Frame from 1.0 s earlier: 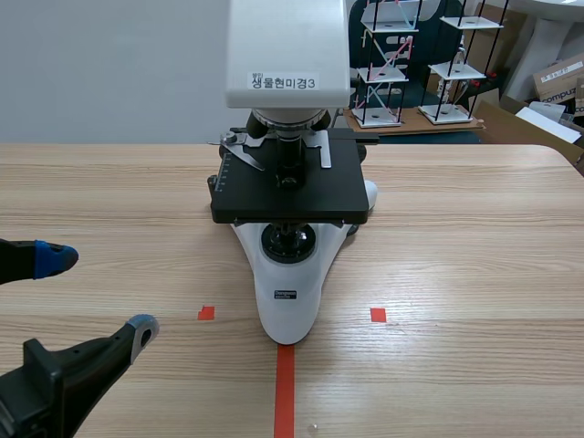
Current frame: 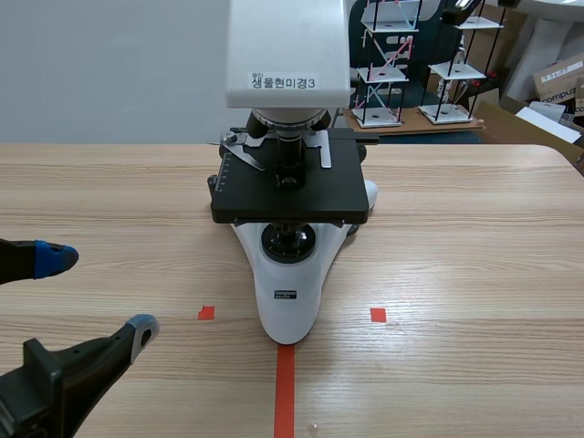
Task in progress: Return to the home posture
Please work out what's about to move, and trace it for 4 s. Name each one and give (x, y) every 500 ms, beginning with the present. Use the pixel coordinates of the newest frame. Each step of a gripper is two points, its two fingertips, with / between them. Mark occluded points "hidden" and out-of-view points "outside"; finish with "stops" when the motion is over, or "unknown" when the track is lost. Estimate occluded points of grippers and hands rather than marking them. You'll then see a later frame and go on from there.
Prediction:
right gripper: (504, 2)/(446, 17) (498, 68)/(436, 98) (492, 134)/(427, 178) (485, 201)/(417, 258) (492, 233)/(426, 304) (493, 239)/(429, 309) stops

